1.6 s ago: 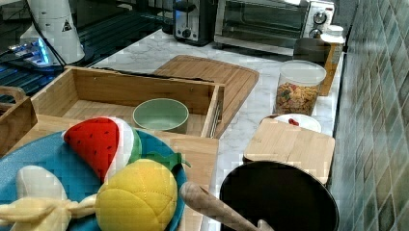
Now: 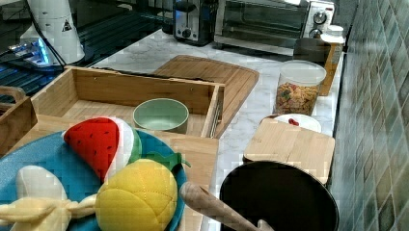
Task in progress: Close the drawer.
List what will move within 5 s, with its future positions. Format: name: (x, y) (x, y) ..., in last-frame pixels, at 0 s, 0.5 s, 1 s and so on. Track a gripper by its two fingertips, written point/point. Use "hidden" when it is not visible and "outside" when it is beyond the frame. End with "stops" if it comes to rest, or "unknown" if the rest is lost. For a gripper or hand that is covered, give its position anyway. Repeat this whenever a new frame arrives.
wooden drawer: (132, 104) (132, 104) (132, 104) (132, 104) (132, 104) (132, 105) (128, 110) (115, 134) (101, 158) (95, 168) (95, 170)
robot gripper: outside outside outside (178, 82)/(181, 80) (167, 81)/(170, 80) (154, 81)/(157, 80) (146, 84)/(149, 83) (135, 102)/(139, 100) (124, 120)/(128, 118) (120, 128)/(124, 126) (121, 129)/(125, 127)

